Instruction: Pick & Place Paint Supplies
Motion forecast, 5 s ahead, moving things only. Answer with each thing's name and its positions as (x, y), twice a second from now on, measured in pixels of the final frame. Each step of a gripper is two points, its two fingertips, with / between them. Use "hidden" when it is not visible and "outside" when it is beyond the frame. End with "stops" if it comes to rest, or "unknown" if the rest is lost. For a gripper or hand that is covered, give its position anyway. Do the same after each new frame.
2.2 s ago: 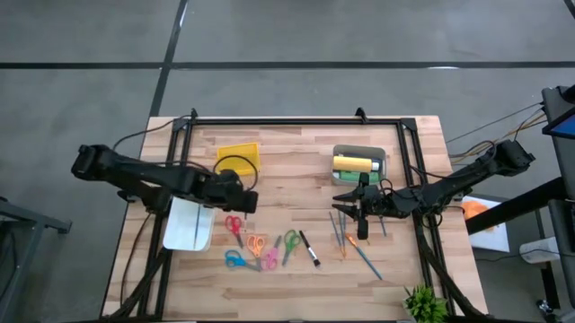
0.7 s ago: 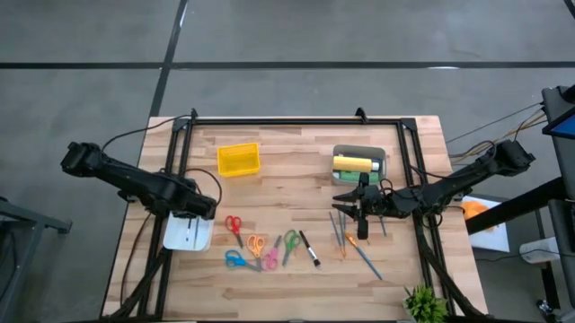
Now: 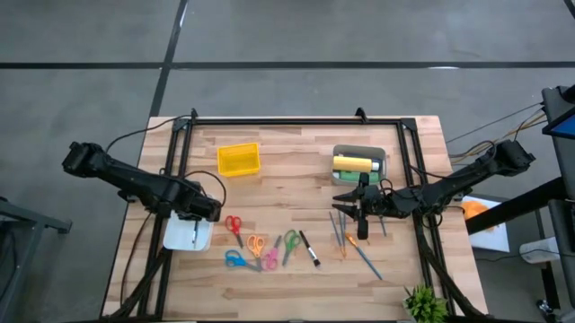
thin black paintbrush: (197, 216) (199, 218) (199, 222) (200, 223) (202, 223) stops
robot's left gripper: (197, 216)/(198, 216) (200, 218)/(200, 218) (200, 223)/(201, 223) (200, 224)/(200, 224) (199, 225)/(202, 224) (199, 225)/(204, 224) (199, 226)/(204, 225) (197, 222)/(203, 221) (219, 201)/(224, 202) (246, 187)/(250, 190) (264, 182)/(267, 187)

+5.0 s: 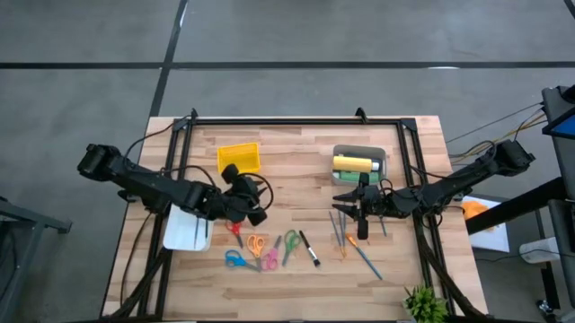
robot's right gripper: (332, 205)/(333, 199) (332, 205)/(333, 199) (332, 205)/(333, 199) (332, 205)/(332, 199) (329, 209)/(330, 204) (331, 226)/(335, 222) (331, 230)/(335, 227) (331, 227)/(335, 223) stops

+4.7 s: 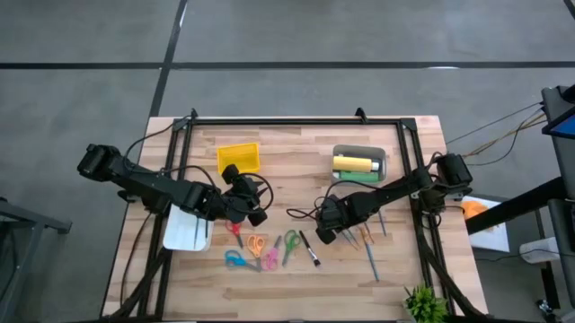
thin blue-grey paintbrush: (341, 229) hidden hidden hidden (273, 206) (270, 212) (267, 215) stops
robot's right gripper: (336, 225)/(336, 224) (327, 224)/(327, 224) (299, 215)/(299, 215) (278, 200)/(278, 199) (269, 205)/(270, 205) (271, 203)/(275, 202) (272, 203)/(276, 201) (274, 208)/(277, 205) (297, 212)/(298, 207) (308, 211)/(309, 205) (308, 211)/(309, 205)

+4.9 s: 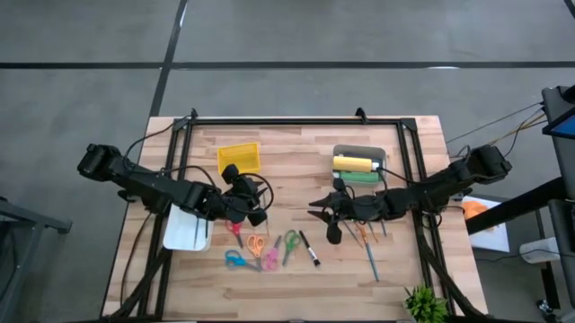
thin blue-grey paintbrush: (266, 215) (266, 215) (266, 215) (266, 215) (266, 215) (266, 215) (266, 215) (266, 215) (264, 208) (264, 207) (257, 201)
robot's left gripper: (264, 182)/(267, 187) (264, 182)/(267, 187) (258, 194)/(261, 198) (254, 194)/(258, 196) (256, 204)/(261, 206) (260, 208)/(265, 209) (262, 207)/(267, 207) (262, 208)/(267, 209) (263, 208)/(264, 208) (263, 207)/(264, 207) (258, 199)/(259, 199)

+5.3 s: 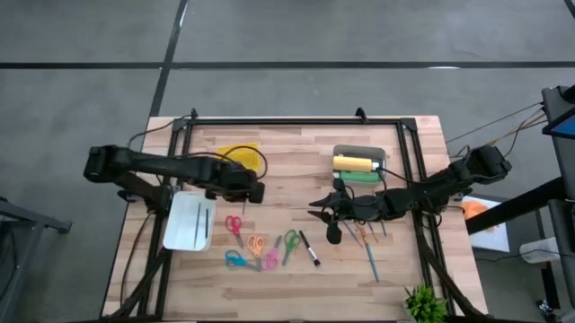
thin blue-grey paintbrush: (245, 196) (200, 205) (196, 217) (194, 225) (197, 227) (201, 228) stops
robot's left gripper: (245, 196)/(245, 196) (208, 205)/(208, 205) (197, 211)/(198, 211) (194, 216)/(194, 216) (197, 218)/(197, 218) (202, 222)/(202, 222) (202, 225)/(203, 225) (202, 225)/(203, 225) (201, 225)/(205, 225) (202, 219)/(207, 219) (232, 195)/(236, 197)

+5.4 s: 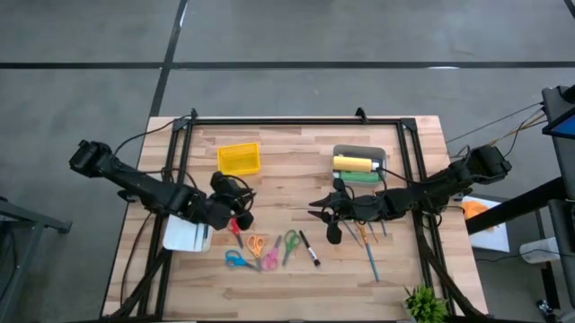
robot's left gripper: (254, 189)/(257, 192) (264, 197)/(265, 201) (264, 198)/(265, 203) (263, 199)/(265, 203) (262, 199)/(263, 204) (259, 200)/(260, 204) stops
robot's right gripper: (308, 211)/(309, 205) (308, 211)/(309, 205) (308, 211)/(309, 205) (308, 211)/(309, 205) (308, 211)/(309, 205) (308, 218)/(309, 214) (311, 224)/(313, 220) (306, 242)/(309, 238) stops

